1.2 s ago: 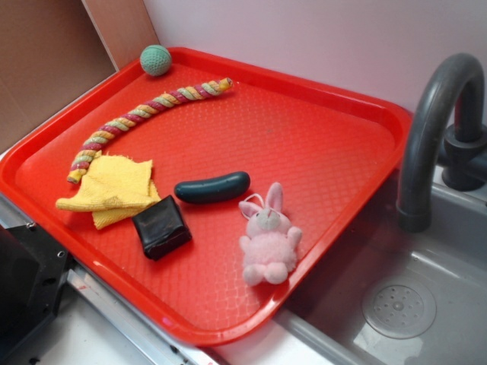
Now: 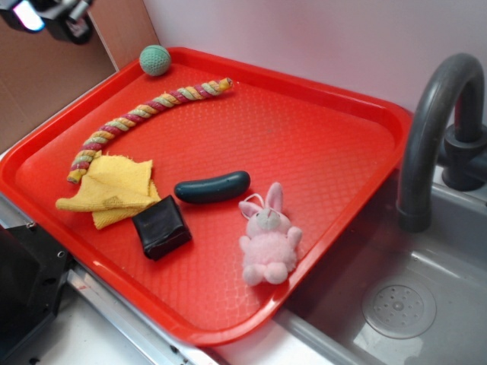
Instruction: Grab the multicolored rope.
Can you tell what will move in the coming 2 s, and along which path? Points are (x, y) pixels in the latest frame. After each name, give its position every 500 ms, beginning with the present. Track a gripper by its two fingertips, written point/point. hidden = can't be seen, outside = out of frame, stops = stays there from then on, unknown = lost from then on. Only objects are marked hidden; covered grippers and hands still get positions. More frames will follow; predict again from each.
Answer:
robot's right gripper: (45, 43)/(84, 54) (87, 93)/(120, 104) (109, 130)/(140, 143) (108, 138)/(139, 151) (117, 141)/(133, 149)

